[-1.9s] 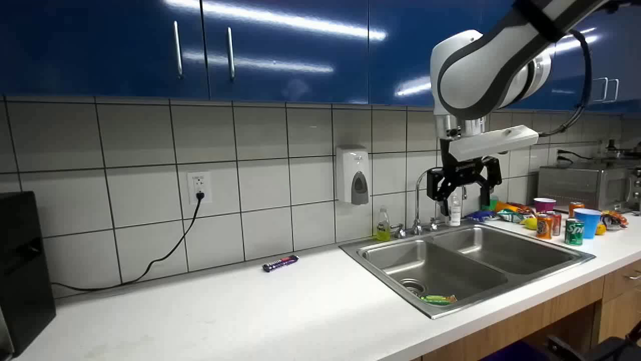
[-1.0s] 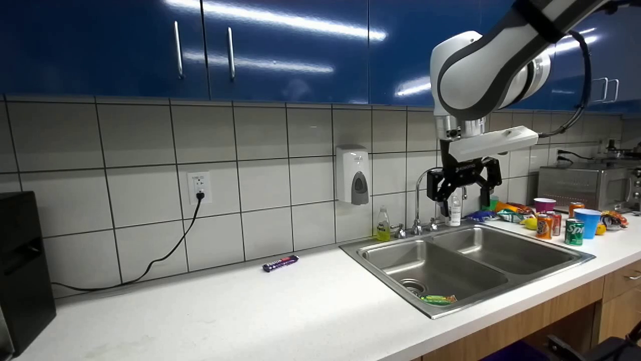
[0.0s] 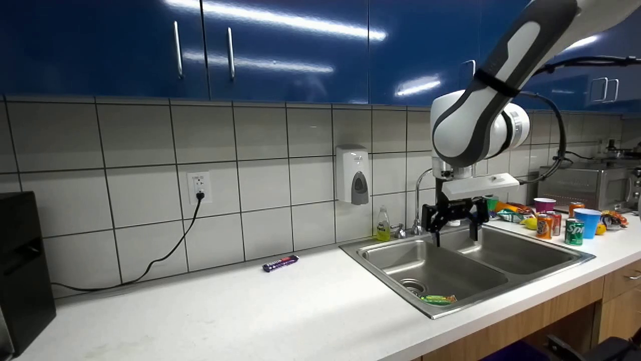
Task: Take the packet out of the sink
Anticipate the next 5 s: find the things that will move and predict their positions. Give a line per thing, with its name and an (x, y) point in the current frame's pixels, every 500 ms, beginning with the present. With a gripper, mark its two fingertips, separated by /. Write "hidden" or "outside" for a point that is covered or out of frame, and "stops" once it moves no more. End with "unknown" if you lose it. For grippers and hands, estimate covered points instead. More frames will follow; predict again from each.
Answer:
gripper: (471, 238)/(438, 245) (462, 249)/(432, 255) (456, 256)/(429, 262) (447, 264)/(423, 271) (445, 267)/(424, 275) (446, 270)/(428, 278) (444, 271)/(429, 280) (444, 271)/(429, 279) (446, 272)/(431, 281) (449, 276)/(437, 285) (446, 283)/(437, 292)

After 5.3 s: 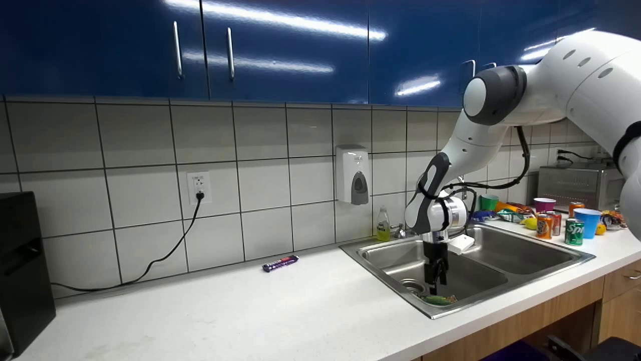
green snack packet: (438, 300) (438, 300) (438, 300) (438, 300) (438, 300) (438, 300) (438, 300) (438, 300) (437, 299) (433, 295) (430, 290)
gripper: (443, 284)/(435, 294) (440, 285)/(435, 295) (440, 287)/(437, 297) (440, 290)/(438, 300) (439, 292)/(437, 302) (439, 294)/(437, 304) (438, 296)/(436, 305) (439, 300)/(438, 304) (438, 299)/(437, 303) (436, 294)/(434, 298) (431, 288)/(428, 292)

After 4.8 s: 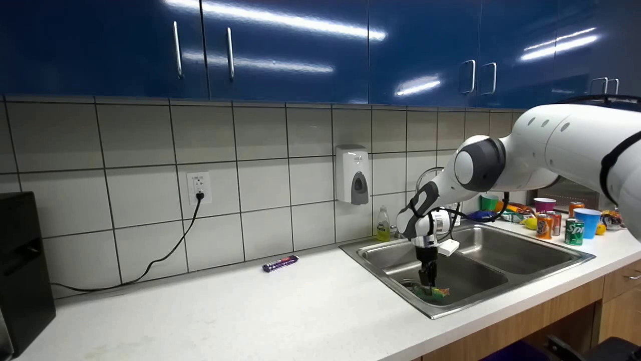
green snack packet: (431, 292) (428, 286) (428, 279) (429, 273) (430, 266) (432, 261) (436, 257) (439, 254) (439, 253) (433, 256) (422, 264)
gripper: (433, 291)/(430, 295) (431, 285)/(427, 289) (431, 278)/(426, 282) (430, 271)/(425, 275) (433, 265)/(427, 269) (435, 260)/(428, 264) (439, 257)/(432, 261) (445, 252)/(437, 257) (445, 250)/(437, 255) (440, 253)/(433, 260) (425, 261)/(419, 268)

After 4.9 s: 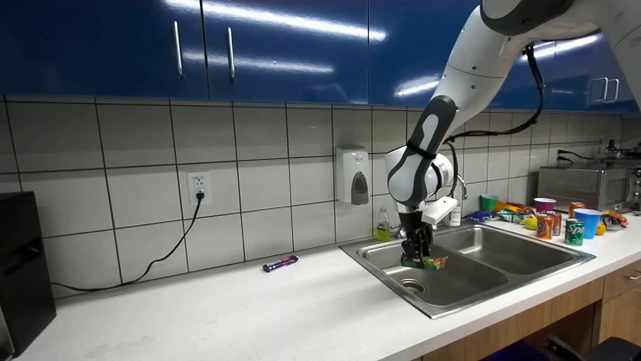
green snack packet: (424, 263) (411, 272) (400, 288) (391, 301) (385, 308) stops
gripper: (427, 260)/(421, 267) (413, 269)/(409, 276) (404, 285)/(400, 293) (393, 298)/(389, 306) (387, 305)/(384, 313) (387, 306)/(383, 317) (387, 299)/(380, 316) (385, 289)/(377, 305) (396, 275)/(382, 288) (409, 266)/(391, 278) (421, 263)/(399, 272)

